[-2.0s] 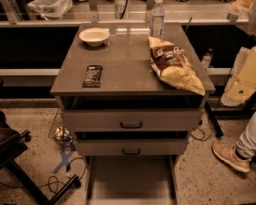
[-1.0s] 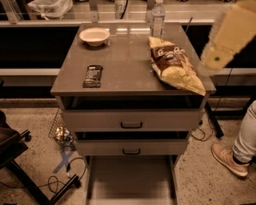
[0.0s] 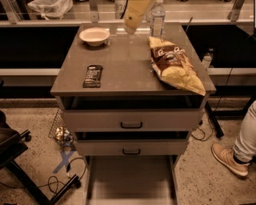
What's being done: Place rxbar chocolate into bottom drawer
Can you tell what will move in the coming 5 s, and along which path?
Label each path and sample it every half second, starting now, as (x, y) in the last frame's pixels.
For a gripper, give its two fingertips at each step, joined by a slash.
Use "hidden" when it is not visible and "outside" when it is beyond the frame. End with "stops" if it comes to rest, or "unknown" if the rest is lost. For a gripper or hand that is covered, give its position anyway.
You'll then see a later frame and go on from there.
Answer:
yellow-fingered robot gripper: (128, 32)/(172, 0) (113, 36)/(164, 0) (110, 36)/(162, 0) (92, 46)/(152, 15) (74, 58)/(137, 41) (68, 59)/(132, 49) (67, 58)/(130, 51) (70, 59)/(127, 55) (74, 62)/(127, 60) (75, 68)/(125, 66) (70, 76)/(119, 72)

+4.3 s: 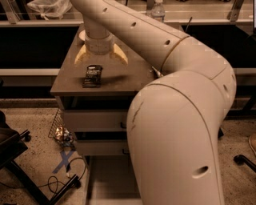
dark chocolate RXBAR: (93, 76) (93, 76) (93, 76) (93, 76) (92, 76) (92, 71) (103, 65) (119, 65) (140, 81) (149, 89) (152, 91)
yellow-fingered robot gripper: (76, 65)/(127, 64) (72, 74)/(121, 70) (67, 82)/(115, 76) (66, 87)/(110, 80) (83, 82)/(100, 80) (83, 78)/(101, 75) (94, 72)/(113, 71) (111, 70)/(129, 72) (135, 86)/(150, 89) (144, 97)/(160, 98) (147, 100)/(163, 101)

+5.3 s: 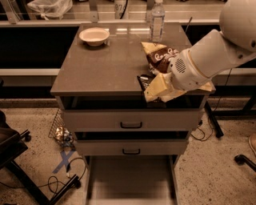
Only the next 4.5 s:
dark chocolate RXBAR: (152, 91) (154, 119) (156, 146) (154, 156) (153, 165) (148, 173) (141, 178) (137, 183) (135, 186) (135, 186)
yellow-fingered robot gripper: (147, 100)/(163, 101) (150, 128)/(164, 128) (153, 157)/(164, 154) (152, 165)/(162, 163) (151, 173)/(160, 171) (146, 180)/(155, 179) (140, 184)/(148, 184) (135, 188)/(143, 190) (134, 190)/(142, 192) (133, 190)/(141, 192)

